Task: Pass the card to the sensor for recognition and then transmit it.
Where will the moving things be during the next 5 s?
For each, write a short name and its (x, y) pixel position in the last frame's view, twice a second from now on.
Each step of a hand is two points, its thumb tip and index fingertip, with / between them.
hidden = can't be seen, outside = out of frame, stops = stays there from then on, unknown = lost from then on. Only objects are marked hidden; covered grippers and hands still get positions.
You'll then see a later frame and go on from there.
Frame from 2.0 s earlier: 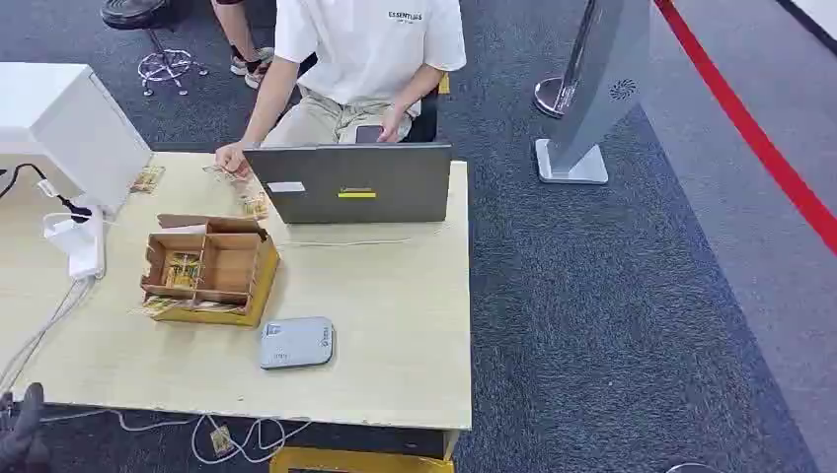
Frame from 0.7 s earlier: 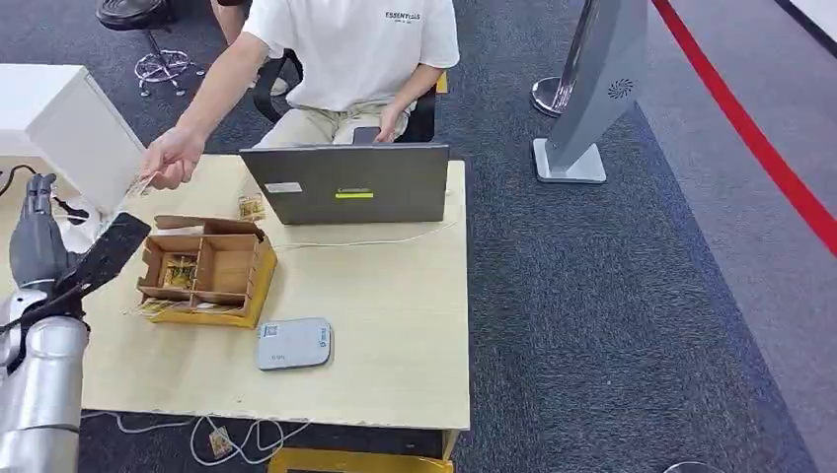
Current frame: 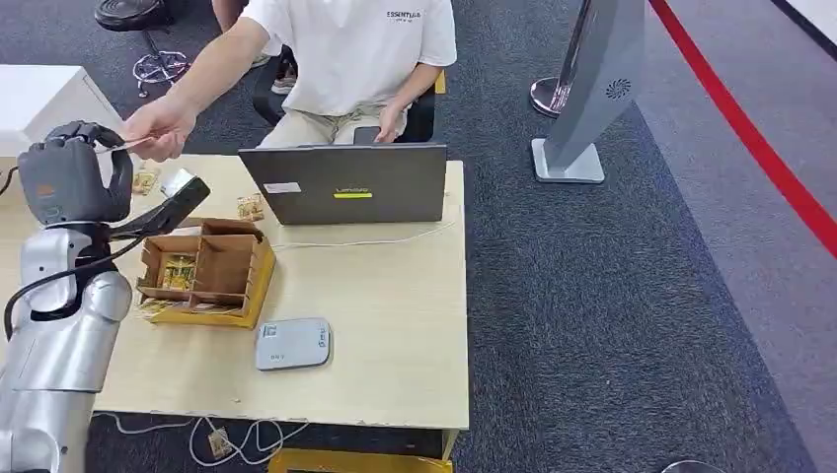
yellow printed card in clear sleeve: (127, 145) (177, 131) (239, 231) hidden hidden hidden (175, 127) (126, 110) (199, 158) (230, 177) (233, 178)
small gold patterned card: (252, 206) (252, 206) (250, 206) (240, 201) stops
gray robot hand: (118, 148)/(114, 136) (174, 137)/(169, 123) (245, 236)/(242, 218) (263, 288)/(264, 270) (275, 309)/(277, 291) (222, 217)/(221, 199) (171, 139)/(167, 120) (122, 122)/(117, 93) (145, 148)/(136, 81) (224, 277)/(222, 200) (228, 318)/(230, 238)
human hand on the left: (128, 137)/(133, 150) (246, 176)/(237, 180) (256, 197)/(247, 203) (257, 192)/(248, 195) (256, 189)/(247, 192) (250, 187)/(241, 191) (226, 174)/(219, 180) (133, 117)/(135, 127) (196, 153)/(186, 156) (227, 170)/(212, 168) (229, 171)/(213, 169)

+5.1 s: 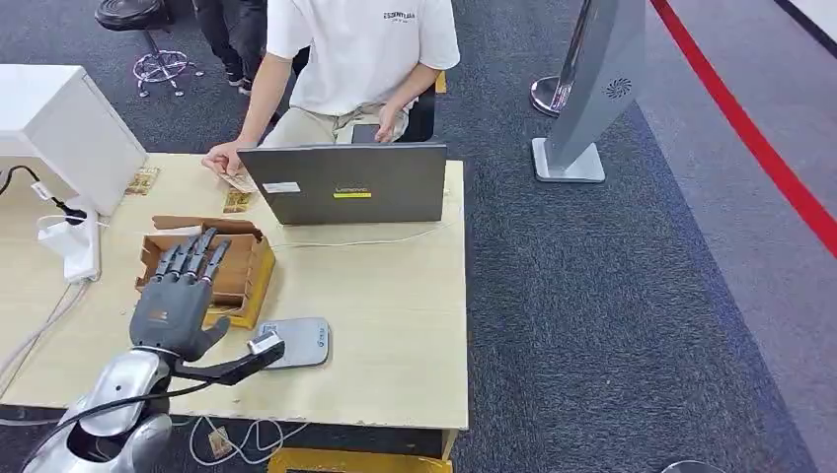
yellow printed card in clear sleeve: (233, 178) (235, 179) (236, 180) (237, 181) (239, 182) (243, 182) (218, 160) (185, 134) (175, 136) (167, 167) (187, 268)
yellow printed card in clear sleeve: (216, 307) (216, 307) (216, 307) (216, 307) (217, 306) (219, 304) (198, 236) (170, 152) (161, 128) (166, 167) (190, 270)
gray robot hand: (225, 320)/(228, 240) (207, 332)/(210, 253) (206, 332)/(208, 255) (208, 330)/(210, 253) (209, 323)/(211, 267) (210, 313)/(211, 285) (188, 244)/(186, 220) (159, 159)/(155, 134) (161, 136)/(152, 112) (162, 221)/(127, 136) outside
human hand on the left: (229, 171)/(213, 169) (231, 172)/(215, 170) (232, 173)/(215, 171) (232, 174)/(215, 173) (232, 173)/(218, 176) (233, 173)/(224, 180) (211, 152)/(200, 157) (185, 127)/(168, 127) (166, 132)/(160, 123) (177, 175)/(167, 182) (171, 259)/(173, 270)

